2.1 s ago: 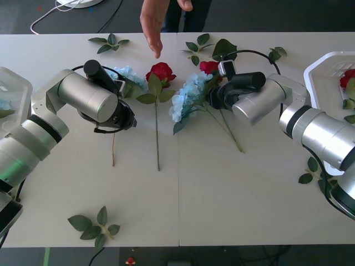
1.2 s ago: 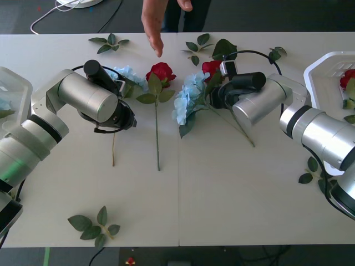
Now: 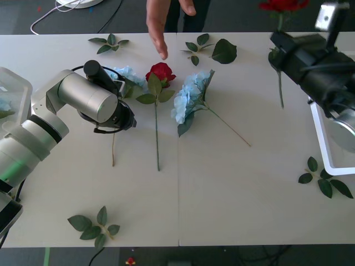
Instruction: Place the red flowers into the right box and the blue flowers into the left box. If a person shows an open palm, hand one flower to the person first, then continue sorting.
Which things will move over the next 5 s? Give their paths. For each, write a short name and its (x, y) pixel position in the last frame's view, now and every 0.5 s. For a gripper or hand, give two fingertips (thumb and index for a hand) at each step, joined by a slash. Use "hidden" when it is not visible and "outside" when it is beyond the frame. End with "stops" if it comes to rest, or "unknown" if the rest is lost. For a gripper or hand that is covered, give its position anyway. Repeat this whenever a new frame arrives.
red rose: (281, 40) (248, 25) (225, 17) (220, 17) (211, 15) (195, 10) hidden hidden hidden hidden hidden
light blue flower: (123, 105) (123, 105) (123, 105) (123, 105) (123, 105) (123, 105) (123, 105) (119, 102) (97, 87) (75, 71) (6, 16)
human hand: (192, 14)/(165, 58) (205, 16)/(195, 48) (212, 16)/(213, 40) (209, 10)/(215, 34) (204, 5)/(212, 26) (195, 3)/(194, 16) outside outside outside outside outside
robot's left gripper: (134, 123)/(109, 119) (134, 124)/(109, 119) (134, 123)/(109, 119) (134, 123)/(109, 119) (134, 123)/(109, 119) (134, 123)/(109, 119) (134, 123)/(109, 119) (122, 121)/(121, 121) (121, 123)/(121, 123) (77, 91)/(76, 91) outside
robot's right gripper: (274, 30)/(274, 30) outside outside outside outside outside (236, 66)/(270, 53) (239, 107)/(263, 82) (218, 120)/(237, 100) (196, 127)/(214, 108) (199, 119)/(202, 116)

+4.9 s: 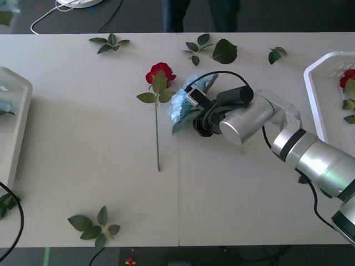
light blue flower: (6, 16) hidden hidden hidden hidden (3, 102) stops
light blue flower: (201, 108) (194, 112) (209, 73) (224, 58) (240, 43) (248, 29) (227, 21) (206, 13) (190, 7) hidden hidden
human hand: outside outside outside outside outside (170, 53)/(135, 86) (182, 41)/(162, 73) (194, 29)/(188, 60) (204, 20)/(210, 49) outside outside
robot's right gripper: (198, 121)/(204, 115) (197, 117)/(197, 117) (211, 85)/(211, 85) (236, 71)/(236, 70) (230, 75)/(230, 75) (237, 19)/(238, 19) outside outside outside outside outside

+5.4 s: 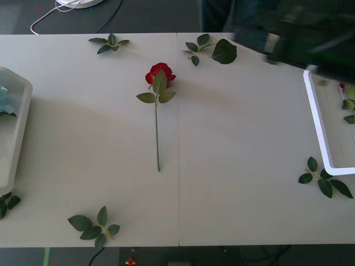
red rose: (157, 108) (157, 108) (157, 108) (157, 108) (157, 108) (159, 107) (161, 105) (164, 104) (164, 101) (162, 97) (161, 95)
human hand: outside outside outside outside outside outside outside (131, 65)/(139, 79) (128, 59)/(134, 71) (122, 48)/(127, 58) (119, 38)/(121, 45)
robot's left gripper: outside outside (22, 79)/outside (116, 88)/(84, 83) (171, 106)/(143, 100) (172, 122)/(150, 115) (163, 119)/(162, 118) (159, 115)/(159, 115) (157, 105)/(156, 105) stops
robot's right gripper: (236, 30)/(255, 15) (320, 96)/(321, 61) (329, 131)/(325, 89) stops

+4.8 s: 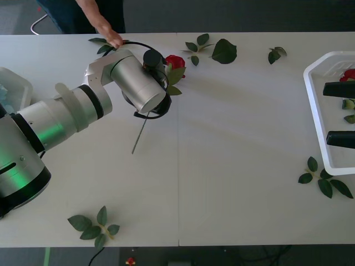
red rose: (161, 95) (161, 95) (184, 103) (161, 97) (169, 66) (209, 32) (247, 25) (277, 30) (283, 31) stops
human hand: (119, 42)/(122, 50) (118, 33)/(120, 37) (114, 38)/(117, 44) (126, 12)/(123, 44) (131, 7)/(117, 44) (136, 9)/(111, 39) (138, 10)/(112, 41) (135, 14)/(115, 49) (135, 14)/(119, 50) (136, 12)/(123, 50) (148, 21)/(124, 49)
robot's left gripper: (156, 104)/(155, 104) (156, 104)/(156, 104) (177, 111)/(177, 111) (151, 119)/(151, 119) (162, 87)/(162, 87) (206, 43)/(206, 42) (290, 31)/(290, 31) (299, 38)/(298, 37) (300, 43)/(299, 43) stops
robot's right gripper: (329, 132)/(325, 89) (329, 132)/(325, 89) (329, 132)/(325, 89) (329, 132)/(325, 90) (329, 132)/(325, 90) (329, 132)/(325, 90) (328, 129)/(323, 91) (302, 120)/(300, 88) (266, 116)/(268, 86) (254, 109)/(257, 89) (256, 97)/(256, 96)

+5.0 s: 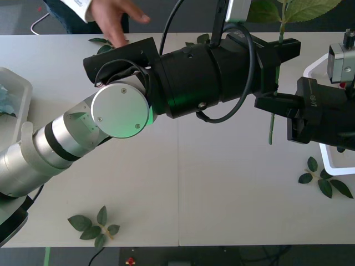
red rose: (283, 33) (283, 33) (284, 32) (285, 30) (297, 21) (318, 13) (275, 7) (241, 6) (214, 6) (187, 6) hidden
human hand: (148, 21)/(124, 49) (162, 29)/(146, 51) (165, 19)/(158, 52) (170, 12)/(168, 53) (176, 13)/(167, 53) (185, 21)/(170, 55) (207, 32)/(192, 58) (207, 31)/(198, 53) (200, 27)/(199, 47) (194, 23)/(201, 41) outside
robot's left gripper: (299, 43)/(298, 43) (306, 45)/(292, 39) (321, 52)/(281, 35) (321, 52)/(281, 35) (321, 52)/(281, 35) (321, 52)/(280, 35) (321, 52)/(280, 35) (320, 52)/(280, 35) (320, 52)/(280, 35) (320, 52)/(280, 35) (315, 58)/(276, 41)
robot's right gripper: (256, 97)/(256, 96) (256, 96)/(256, 96) (256, 96)/(256, 95) (256, 95)/(256, 94) (262, 81)/(262, 81) (296, 46)/(297, 46) (257, 14)/(258, 14) (206, 11)/(207, 10) (195, 11)/(202, 9) (185, 16)/(210, 7) (212, 12)/(235, 4)

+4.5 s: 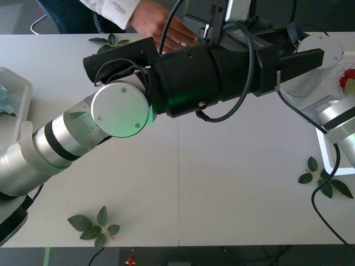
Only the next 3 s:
robot's left gripper: (320, 52)/(280, 35) (315, 58)/(276, 41) (222, 39)/(204, 20) (135, 78)/(124, 53) (139, 114)/(129, 79) (131, 108)/(119, 74) (126, 106)/(115, 73)
robot's right gripper: (185, 16)/(210, 7) (212, 12)/(235, 4) (299, 42)/(316, 31) (354, 90)/(351, 65) outside/(350, 89) stops

